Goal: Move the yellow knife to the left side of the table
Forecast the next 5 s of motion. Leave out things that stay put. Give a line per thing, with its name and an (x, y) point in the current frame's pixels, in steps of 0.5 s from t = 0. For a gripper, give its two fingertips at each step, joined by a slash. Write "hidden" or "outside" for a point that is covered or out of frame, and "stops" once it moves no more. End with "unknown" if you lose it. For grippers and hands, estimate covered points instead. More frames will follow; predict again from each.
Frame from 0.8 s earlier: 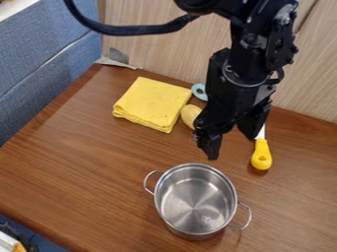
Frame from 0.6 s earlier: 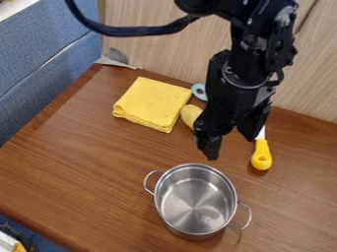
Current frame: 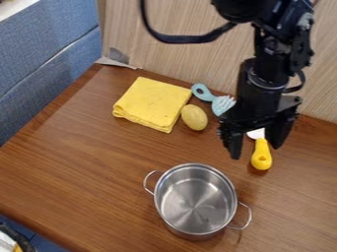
yellow-handled knife with white blade: (258, 138) (258, 138) (257, 138) (259, 139) (272, 117) (200, 102) (127, 109) (120, 125) (116, 136) (115, 142) (115, 145)
black robot gripper: (235, 158)/(276, 147) (243, 161)/(283, 158) (247, 164)/(277, 164) (251, 166)/(276, 167) (262, 149)/(290, 148) (199, 135)/(227, 127) (136, 143)/(160, 127) (134, 156)/(153, 141) (133, 165)/(148, 150) (133, 167)/(148, 151) (130, 173)/(151, 147)

